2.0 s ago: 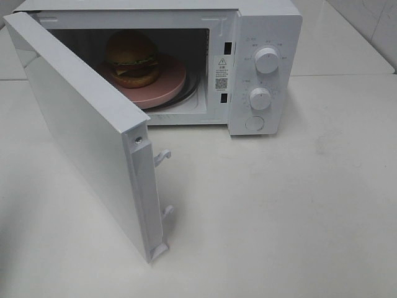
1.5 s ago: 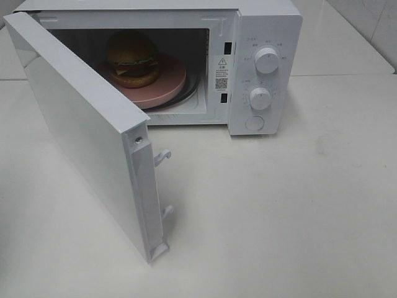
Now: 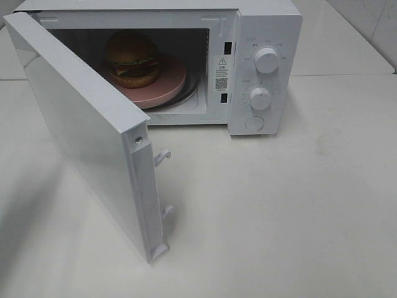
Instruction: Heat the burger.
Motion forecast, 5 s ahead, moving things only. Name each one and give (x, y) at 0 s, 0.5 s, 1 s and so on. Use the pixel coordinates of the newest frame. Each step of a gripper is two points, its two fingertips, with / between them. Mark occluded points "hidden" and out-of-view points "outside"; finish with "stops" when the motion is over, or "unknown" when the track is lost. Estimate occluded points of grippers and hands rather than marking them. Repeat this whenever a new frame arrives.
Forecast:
white microwave door: (87, 132) (101, 123) (115, 114) (123, 99) (129, 83) (131, 77) stops
left gripper: outside outside (93, 101)/(97, 104) (119, 89)/(123, 92) (152, 74)/(156, 76) (183, 76)/(187, 78) (191, 76)/(195, 78) (181, 78)/(185, 79) (191, 105)/(197, 107) (188, 136)/(196, 139) (171, 158)/(178, 161)

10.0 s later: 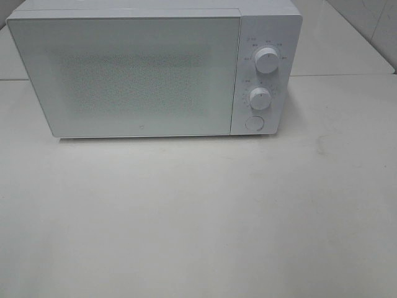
right gripper: outside outside (374, 69)/(389, 61) (341, 73)/(373, 68) (328, 92)/(366, 93) (299, 103)/(342, 106) (266, 107)/(313, 108) (252, 107)/(298, 107) (245, 102)/(290, 102) (242, 100)/(287, 100) (239, 98)/(283, 98)

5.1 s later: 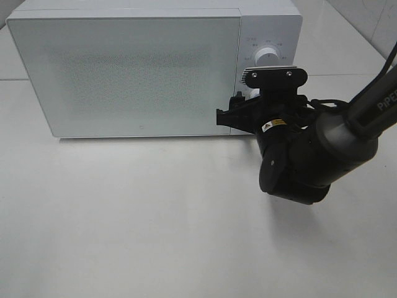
right gripper: (239, 98)/(283, 98) (242, 97)/(279, 98) (249, 97)/(272, 99) (250, 93)/(271, 103) (256, 88)/(265, 108) (260, 87)/(260, 109) (262, 87)/(258, 109) (261, 86)/(258, 111) (255, 92)/(259, 114) (246, 99)/(262, 117) (238, 107)/(264, 119)

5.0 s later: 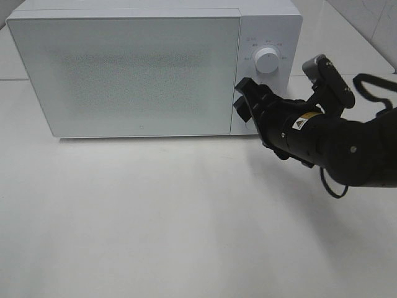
right gripper: (238, 107)/(264, 119) (258, 132)/(283, 113) (291, 147)/(319, 123) (324, 163)/(355, 132) outside outside outside outside outside outside (391, 79)/(396, 72)

